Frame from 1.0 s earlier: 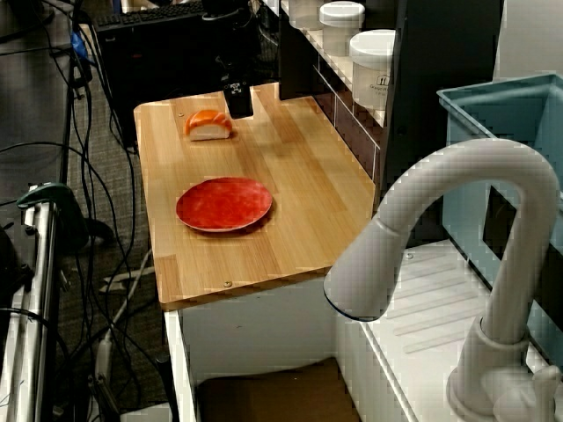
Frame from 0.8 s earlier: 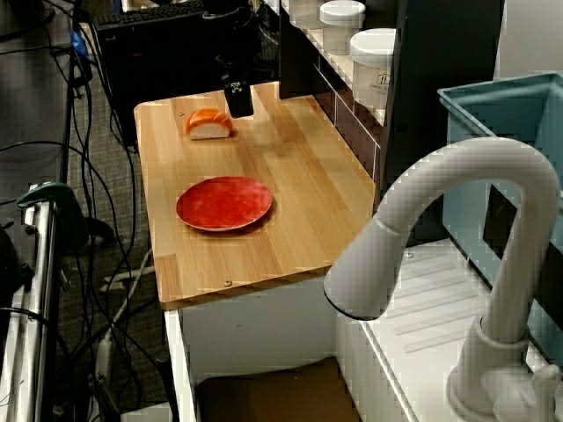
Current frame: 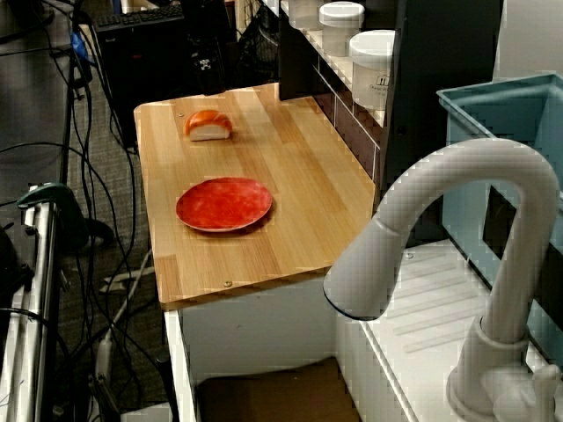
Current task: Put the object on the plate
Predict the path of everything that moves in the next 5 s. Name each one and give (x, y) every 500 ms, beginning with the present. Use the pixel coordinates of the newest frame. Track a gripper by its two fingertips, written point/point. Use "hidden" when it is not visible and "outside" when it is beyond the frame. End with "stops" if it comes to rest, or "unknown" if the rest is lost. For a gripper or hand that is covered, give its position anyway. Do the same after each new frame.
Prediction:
toy salmon sushi: (208, 125) (208, 125) (208, 125) (208, 126) (207, 126) (209, 109) (203, 141) (203, 172) (206, 187) (210, 198) (213, 194)
black robot gripper: (214, 92)/(219, 71) (206, 111)/(210, 90) (203, 121)/(208, 100) (206, 129)/(210, 110) (205, 130)/(208, 113) (206, 113)/(211, 96) (198, 147)/(206, 125) (197, 180)/(207, 155) (201, 196)/(211, 169) (204, 207)/(214, 178) (205, 194)/(213, 168)

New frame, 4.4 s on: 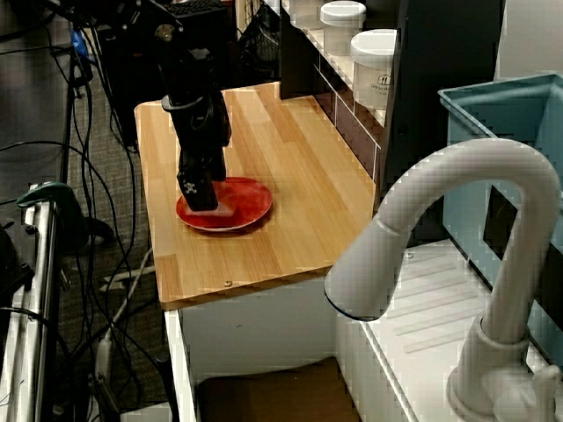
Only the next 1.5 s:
toy salmon sushi: (209, 199) (212, 195) (215, 191) (218, 187)
black robot gripper: (204, 209)/(214, 180) (205, 197)/(213, 170) (206, 184)/(213, 159) (207, 171)/(212, 149)

